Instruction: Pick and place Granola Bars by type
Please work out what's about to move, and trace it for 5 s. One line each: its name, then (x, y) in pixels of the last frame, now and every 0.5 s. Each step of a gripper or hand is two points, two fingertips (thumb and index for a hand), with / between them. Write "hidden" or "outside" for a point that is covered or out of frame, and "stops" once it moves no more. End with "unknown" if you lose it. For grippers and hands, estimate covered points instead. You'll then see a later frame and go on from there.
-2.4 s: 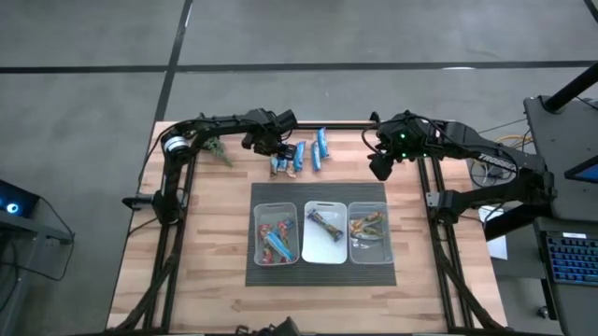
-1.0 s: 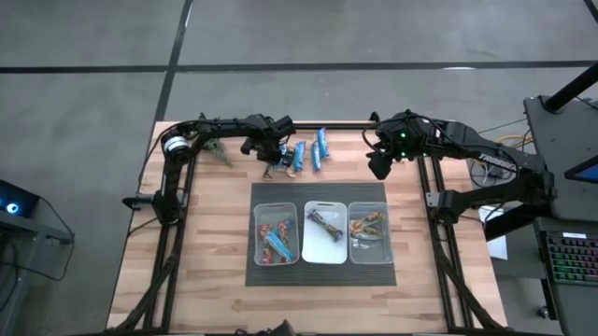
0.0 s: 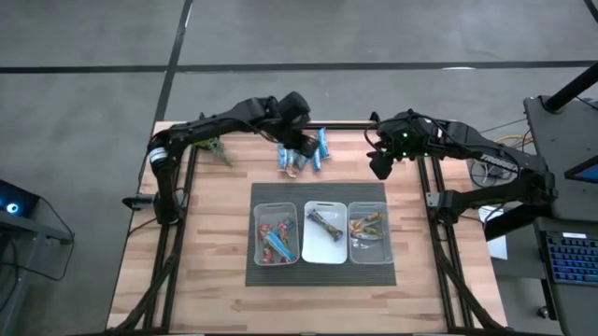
blue granola bar: (304, 156) (329, 163) (353, 173) (370, 197) (373, 226) (375, 235) (374, 232) (371, 229) (368, 228) stops
robot's left gripper: (307, 149)/(308, 150) (327, 161)/(328, 162) (359, 170)/(359, 171) (378, 191)/(378, 192) (380, 221)/(380, 221) (378, 240)/(378, 241) (382, 230)/(382, 231) (375, 227)/(375, 228) (369, 229)/(370, 231) stops
robot's right gripper: (368, 154)/(373, 147) (377, 158)/(379, 153) (399, 156)/(399, 156) stops

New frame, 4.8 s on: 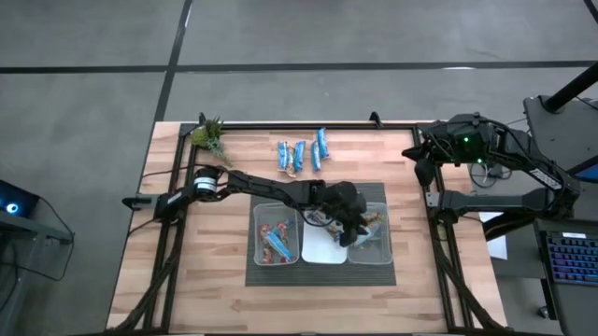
robot's left gripper: (367, 226)/(368, 234) (368, 222)/(369, 229) (367, 218)/(367, 218) (345, 198)/(345, 198) (297, 170)/(297, 170) (279, 160)/(279, 160) stops
robot's right gripper: (402, 153)/(402, 153) (402, 153)/(402, 153) (402, 153)/(402, 153) (402, 153)/(402, 153) (395, 149)/(395, 149) (373, 145)/(373, 145) (356, 117)/(359, 115) (338, 106)/(347, 102) (324, 106)/(336, 102) (319, 110)/(335, 107) (315, 123)/(331, 120)

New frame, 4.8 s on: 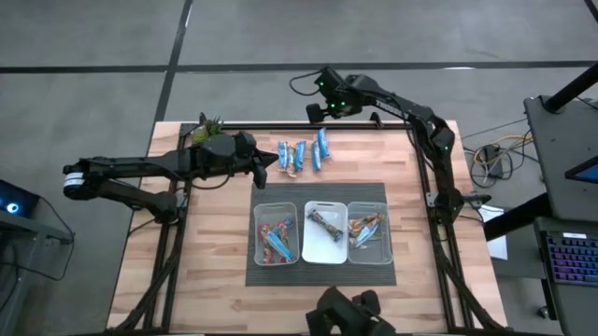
robot's right gripper: (317, 118)/(333, 115) (314, 124)/(329, 123) (312, 133)/(328, 132) (314, 136)/(329, 135) (314, 138)/(330, 136) (316, 140)/(331, 139) (321, 141)/(329, 140) (323, 141)/(325, 140) (325, 140)/(327, 140) (324, 126)/(326, 125) (317, 139)/(319, 138)

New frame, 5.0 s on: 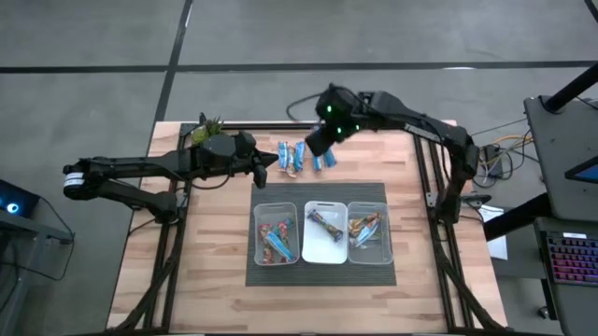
blue granola bar: (326, 151) (335, 193) (335, 217) (334, 236) (331, 238) (321, 240) stops
robot's left gripper: (278, 157)/(279, 157) (278, 159)/(278, 159) (276, 161)/(276, 161) (276, 161)/(276, 161) (276, 161)/(276, 161) (276, 161)/(276, 161) (276, 160)/(276, 161) (277, 159)/(277, 159) (279, 154)/(279, 154) (277, 137)/(277, 137) (281, 129)/(282, 131)
robot's right gripper: (317, 139)/(319, 138) (324, 182)/(326, 180) (318, 215)/(320, 213) (320, 227)/(322, 225) (319, 230)/(321, 227) (317, 233)/(322, 225) (319, 225)/(319, 224) (336, 204)/(336, 204) (357, 172)/(357, 172) (365, 163)/(365, 163) (370, 160)/(370, 160)

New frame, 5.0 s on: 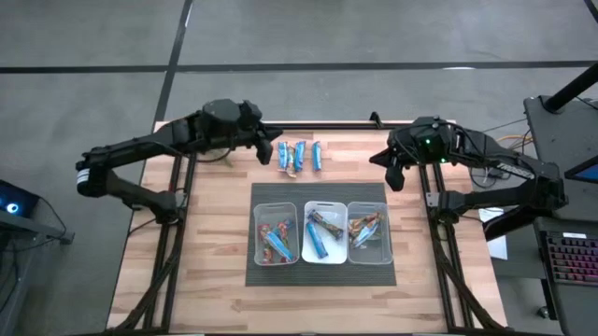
human hand: outside outside outside outside outside outside outside outside (216, 327)/(231, 313) (229, 311)/(246, 295) (236, 304)/(256, 289)
robot's left gripper: (281, 129)/(282, 131) (281, 119)/(289, 127) (273, 104)/(284, 108) (281, 120)/(291, 123) (279, 137)/(289, 140) (278, 147)/(288, 150) (275, 148)/(285, 151) (279, 145)/(286, 151) (280, 144)/(280, 153) (289, 148)/(283, 155) (286, 157)/(278, 164)

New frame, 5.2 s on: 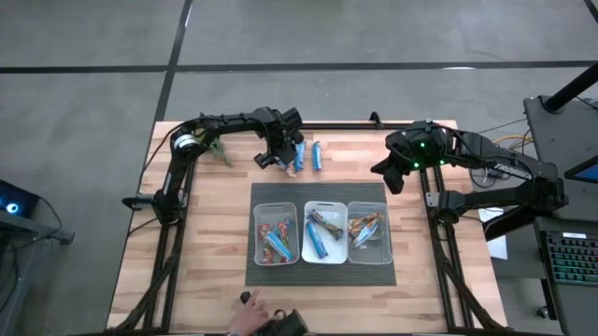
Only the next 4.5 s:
blue granola bar: (282, 156) (282, 156) (282, 155) (282, 155) hidden hidden hidden hidden (330, 201) (358, 197)
human hand: (236, 303)/(257, 289) (236, 303)/(259, 288) (236, 306)/(259, 291) (235, 309)/(258, 295) (234, 314)/(250, 301) outside outside outside outside outside
robot's left gripper: (288, 158)/(279, 164) (287, 158)/(281, 162) (286, 162)/(283, 164) (285, 160)/(284, 161) (282, 146)/(281, 148) (303, 138)/(301, 140) (306, 148)/(305, 150) (314, 185)/(313, 187) (327, 200)/(326, 203) (369, 201)/(368, 204)
robot's right gripper: (371, 170)/(371, 170) (371, 170)/(371, 170) (371, 170)/(371, 170) (371, 170)/(371, 170) (371, 171)/(371, 171) (385, 168)/(385, 168) (398, 165)/(398, 165) stops

